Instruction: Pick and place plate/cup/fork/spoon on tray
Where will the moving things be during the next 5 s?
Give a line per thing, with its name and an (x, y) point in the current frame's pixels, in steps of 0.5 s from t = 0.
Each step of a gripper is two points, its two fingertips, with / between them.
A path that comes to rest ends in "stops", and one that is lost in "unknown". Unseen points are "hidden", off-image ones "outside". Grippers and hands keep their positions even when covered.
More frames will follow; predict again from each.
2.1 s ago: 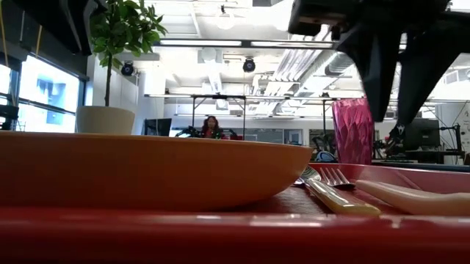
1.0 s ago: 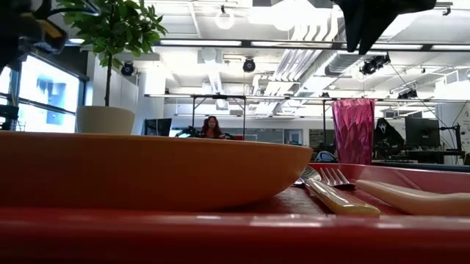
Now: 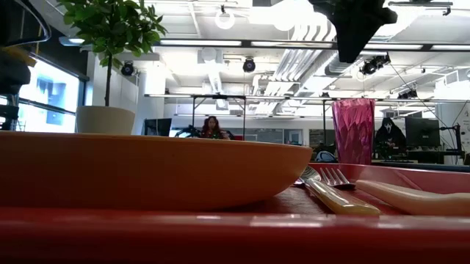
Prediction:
red tray: (213, 213) (220, 214) (226, 215) (232, 214) (236, 213) stops
orange plate: (117, 172) (150, 173) (182, 174) (219, 174) (251, 173) stops
spoon with yellowish handle: (335, 193) (368, 194) (402, 195) (428, 195) (444, 195) stops
fork with peach handle: (398, 193) (415, 191) (432, 189) (447, 188) (457, 186) stops
robot's left gripper: outside outside outside outside outside outside (86, 64)/(93, 56) (108, 60)/(112, 54) (111, 62)/(114, 56) stops
robot's right gripper: (343, 62)/(348, 63) (347, 51)/(352, 53) (351, 44)/(355, 46) (352, 44)/(356, 46) (352, 44)/(356, 46) (352, 44)/(356, 46) (344, 47)/(352, 50) (338, 66)/(348, 67) (328, 90)/(338, 90) (333, 106)/(341, 105) (338, 106)/(338, 106)

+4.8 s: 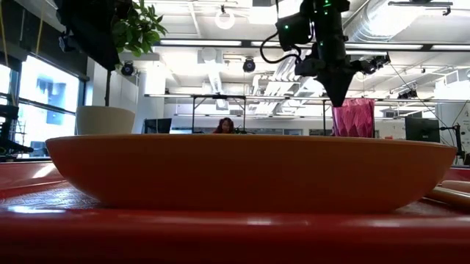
pink translucent cup: (354, 133) (336, 120) (277, 82) (236, 59) (201, 50) (166, 45) (151, 68) (156, 95) (157, 101) (156, 102) (145, 103)
robot's left gripper: (111, 62)/(114, 56) (108, 59)/(112, 53) (109, 45)/(112, 38) (109, 42)/(112, 35) (111, 46)/(116, 39) (116, 53)/(122, 47) (117, 55)/(123, 49) stops
robot's right gripper: (337, 106)/(338, 106) (331, 99)/(332, 99) (275, 50)/(275, 51) (242, 15)/(243, 15) (218, 18)/(218, 18) outside (194, 28)/(194, 28) (199, 56)/(199, 56) (201, 65)/(201, 65) (200, 63)/(196, 61) (183, 57)/(177, 54)

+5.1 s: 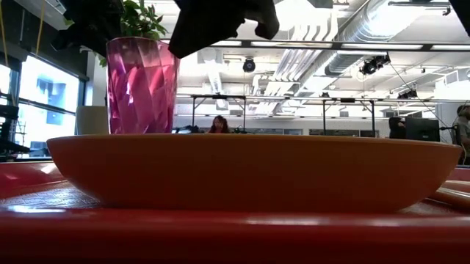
robot's left gripper: (117, 56)/(124, 50) (117, 56)/(124, 50) (117, 51)/(122, 44) (102, 40)/(103, 31) (87, 43)/(81, 33) (82, 43)/(72, 33) (83, 51)/(72, 40) (85, 53)/(76, 42) stops
robot's right gripper: (178, 55)/(173, 53) (180, 53)/(176, 51) (189, 29)/(188, 28) (191, 10)/(193, 12) outside outside outside outside (369, 38)/(366, 43) (375, 63)/(372, 67) (376, 64)/(373, 68)

